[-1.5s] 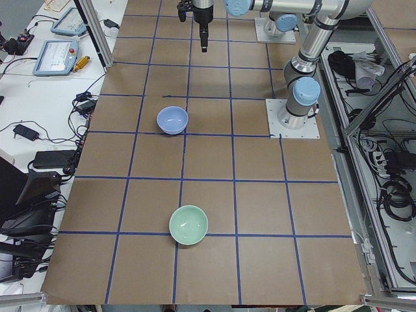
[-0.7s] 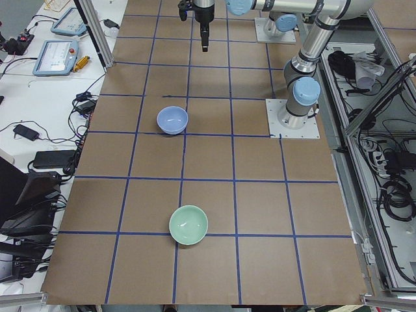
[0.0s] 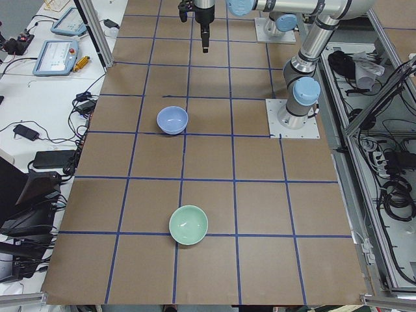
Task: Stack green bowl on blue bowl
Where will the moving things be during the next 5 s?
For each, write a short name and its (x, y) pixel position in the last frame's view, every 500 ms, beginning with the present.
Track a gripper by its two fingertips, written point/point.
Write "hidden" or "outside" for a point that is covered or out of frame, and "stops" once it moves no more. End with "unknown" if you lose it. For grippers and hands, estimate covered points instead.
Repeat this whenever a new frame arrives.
robot's left gripper: (205, 53)/(205, 39) (206, 53)/(205, 40) (206, 54)/(205, 40) (206, 55)/(206, 43) (204, 58)/(205, 45) (198, 79)/(204, 65) (194, 105)/(205, 90) (191, 127)/(205, 112) (194, 159)/(212, 146) (202, 189)/(221, 178) (201, 206)/(222, 198)

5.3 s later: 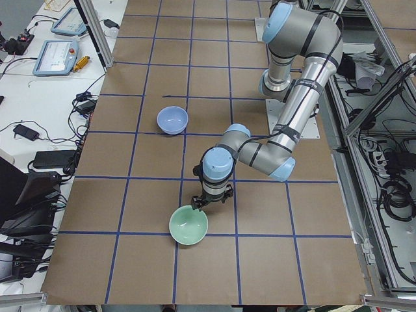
green bowl: (188, 225) (188, 225) (188, 225) (188, 225) (188, 225) (188, 227) (188, 229) (188, 229) (187, 227) (187, 224) (179, 203)
robot's left gripper: (198, 211)/(219, 204) (195, 217)/(216, 211) (195, 225)/(215, 219) (194, 228)/(214, 222) (194, 228)/(214, 222) (197, 229)/(211, 224) (203, 227)/(205, 226) (203, 227)/(205, 226) (204, 226)/(206, 226) (204, 222)/(205, 222) (199, 208)/(200, 208)

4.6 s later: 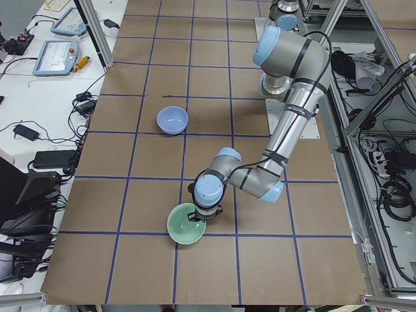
green bowl: (187, 224) (177, 195) (167, 167) (159, 140) (160, 118) (162, 108) (166, 110) (170, 115) (172, 118) stops
robot's left gripper: (204, 220)/(205, 219) (195, 200)/(196, 200) (183, 164)/(184, 164) (174, 130)/(175, 129) (173, 112)/(174, 111) (175, 99)/(176, 99) (179, 105)/(180, 104) (182, 108)/(183, 108) (180, 107)/(186, 103) (176, 94)/(187, 84) (184, 68)/(190, 54)

